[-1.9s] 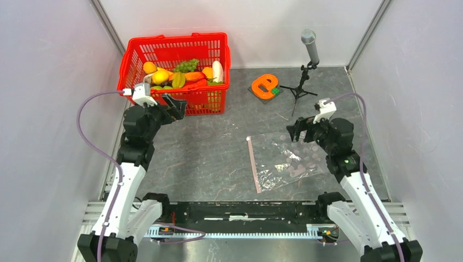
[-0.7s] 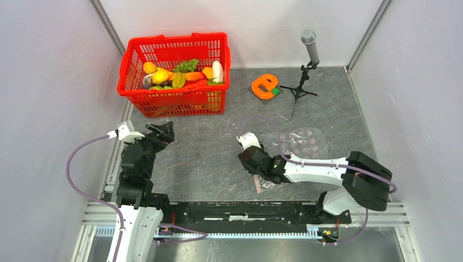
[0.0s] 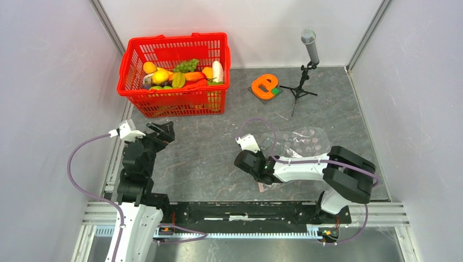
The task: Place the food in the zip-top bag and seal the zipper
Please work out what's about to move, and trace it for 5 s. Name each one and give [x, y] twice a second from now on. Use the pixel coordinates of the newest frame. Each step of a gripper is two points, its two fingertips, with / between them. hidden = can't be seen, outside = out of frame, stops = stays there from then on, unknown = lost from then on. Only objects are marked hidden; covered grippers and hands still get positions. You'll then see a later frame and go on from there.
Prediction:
clear zip-top bag: [291, 158] [287, 153] [283, 148] [279, 143] [278, 141] [277, 138] [275, 135] [273, 132] [273, 132] [273, 131] [278, 127]
robot's left gripper: [156, 132]/[170, 122] [156, 132]/[171, 122] [181, 132]/[195, 126] [229, 140]/[242, 143] [238, 141]/[248, 144] [245, 142]/[245, 142] [246, 135]/[246, 135] [247, 135]/[247, 135] [249, 134]/[249, 134] [247, 132]/[247, 132] [242, 128]/[242, 128]
robot's right gripper: [254, 162]/[260, 159] [258, 158]/[258, 158] [257, 147]/[257, 147] [253, 143]/[253, 143] [253, 141]/[253, 141] [256, 139]/[256, 139] [258, 136]/[260, 135] [257, 134]/[264, 131] [250, 134]/[258, 131] [258, 133]/[258, 133] [284, 128]/[284, 128]

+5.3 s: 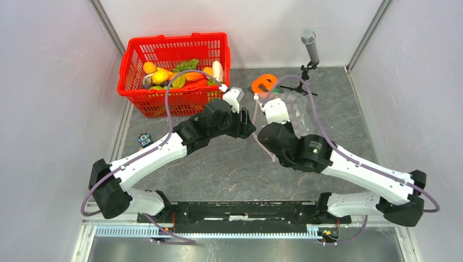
clear zip-top bag: [282, 124] [276, 128] [276, 130] [287, 130] [304, 130] [307, 131] [305, 132] [303, 133] stops
red plastic basket: [176, 75] [176, 75] [176, 75] [194, 86] [225, 104] [231, 108] [223, 108] [214, 108] stops
yellow lemon: [161, 76] hidden [161, 77] [178, 84] [208, 96] [217, 96] [209, 98] [201, 99] stops
robot's left gripper: [244, 125]/[255, 128] [210, 99]/[230, 104] [195, 70]/[214, 70] [224, 98]/[241, 103] [242, 127]/[259, 136] [198, 108]/[217, 110] [171, 102]/[191, 98] [189, 92]/[207, 92] [191, 108]/[208, 111] [199, 111]/[205, 112] [195, 102]/[211, 102]
robot's right gripper: [280, 127]/[280, 127] [273, 125]/[273, 125] [269, 133]/[269, 133] [284, 130]/[284, 130] [299, 132]/[299, 132] [295, 133]/[295, 133] [293, 135]/[293, 135] [293, 135]/[293, 135] [292, 136]/[292, 136] stops

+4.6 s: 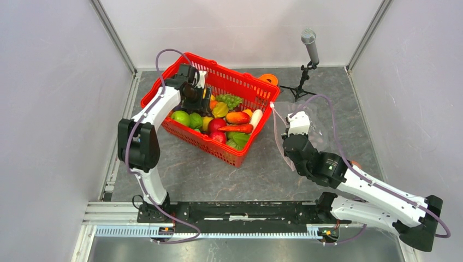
clear zip-top bag: [300, 134] [300, 134] [300, 133] [301, 131] [303, 129] [302, 125] [302, 125] [301, 126] [303, 129] stops
yellow lemon: [203, 98] [203, 97] [203, 97] [203, 96] [204, 96] [204, 94] [206, 95] [206, 95] [205, 96] [202, 88] [222, 88]
robot's left gripper: [195, 109]/[209, 112] [195, 105]/[211, 104] [199, 104]/[201, 104] [188, 90]/[201, 87] [194, 104]/[210, 100] [197, 103]/[212, 98] [199, 88]/[199, 88] [194, 89]/[209, 86] [195, 96]/[211, 96] [197, 93]/[209, 93] [214, 85]/[226, 87]
robot's right gripper: [289, 136]/[289, 136] [288, 137]/[288, 137] [287, 137]/[288, 137] [288, 137]/[288, 137] [292, 133]/[292, 133] [295, 131]/[295, 131] [299, 130]/[299, 130] [294, 133]/[294, 133] [289, 134]/[289, 134] [288, 133]/[288, 133] [284, 133]/[284, 133]

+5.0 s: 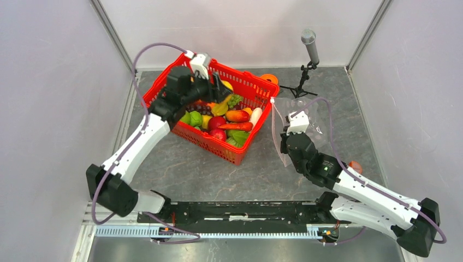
yellow lemon: [225, 89] [260, 118] [286, 127] [288, 119] [289, 114] [287, 112] [289, 117] [291, 119] [291, 118] stops
robot's left gripper: [219, 88]/[231, 91] [260, 113]/[268, 122] [286, 121]/[294, 133] [287, 120]/[296, 129] [285, 110]/[297, 117] [281, 111]/[294, 117] [289, 118]/[299, 124] [291, 115]/[300, 119] [288, 113]/[301, 118] [280, 115]/[294, 120] [287, 116]/[300, 121]
robot's right gripper: [284, 133]/[284, 133] [286, 127]/[286, 127] [289, 126]/[289, 126] [294, 128]/[294, 128] [285, 128]/[285, 128] [291, 129]/[291, 129] [293, 129]/[293, 129] [296, 129]/[296, 129] [290, 128]/[290, 128] stops

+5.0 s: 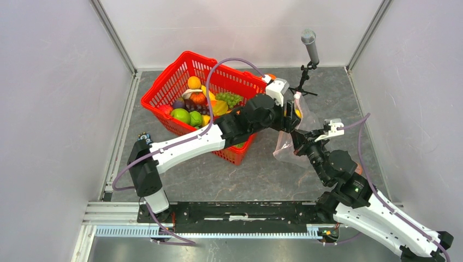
clear zip-top bag: [299, 132] [301, 135] [310, 132] [312, 130] [307, 127] [300, 127] [292, 129] [290, 133] [290, 135] [293, 143] [300, 145]
yellow lemon: [292, 115] [294, 119] hidden hidden hidden [282, 126] [282, 126] [279, 122] [278, 119] [286, 117] [292, 126]
robot's left gripper: [288, 116]/[301, 121] [286, 119]/[299, 123] [279, 127]/[292, 134] [277, 125]/[290, 132] [276, 117]/[285, 124] [283, 122]/[287, 131] [286, 122]/[290, 131] [276, 116]/[286, 123] [271, 117]/[284, 124] [278, 116]/[292, 120] [290, 124]/[301, 129]
robot's right gripper: [290, 128]/[290, 128] [293, 130]/[293, 130] [297, 128]/[297, 128] [304, 130]/[304, 130] [306, 127]/[306, 127] [297, 128]/[297, 128] [283, 130]/[283, 130] [280, 132]/[280, 132] [277, 131]/[277, 131] [281, 132]/[281, 132] [294, 136]/[294, 136]

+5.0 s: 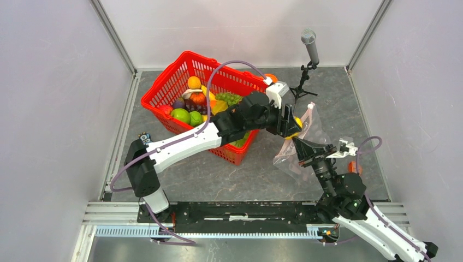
clear zip-top bag: [300, 145] [307, 140] [297, 135] [284, 130] [284, 130] [280, 131] [282, 133] [283, 136] [280, 138] [280, 138] [281, 142]
yellow lemon: [293, 127] [271, 108] [241, 106] [254, 116] [269, 126] [273, 143] [279, 147] [280, 131] [283, 121] [288, 123] [285, 124]
robot's left gripper: [289, 125]/[301, 130] [265, 107]/[278, 114] [234, 103]/[248, 107] [251, 111]/[261, 118] [271, 121]/[275, 129] [273, 138]/[274, 154] [283, 143]/[284, 162] [281, 119]/[287, 140] [285, 110]/[290, 129] [289, 115]/[296, 129] [286, 116]/[294, 129]
robot's right gripper: [294, 136]/[294, 136] [292, 138]/[292, 138] [277, 138]/[277, 138] [279, 132]/[279, 132] [278, 132]/[278, 132] [274, 134]/[274, 134] [274, 137]/[274, 137] [278, 138]/[278, 138] [277, 140]/[277, 140] [277, 140]/[277, 140] [281, 139]/[281, 139]

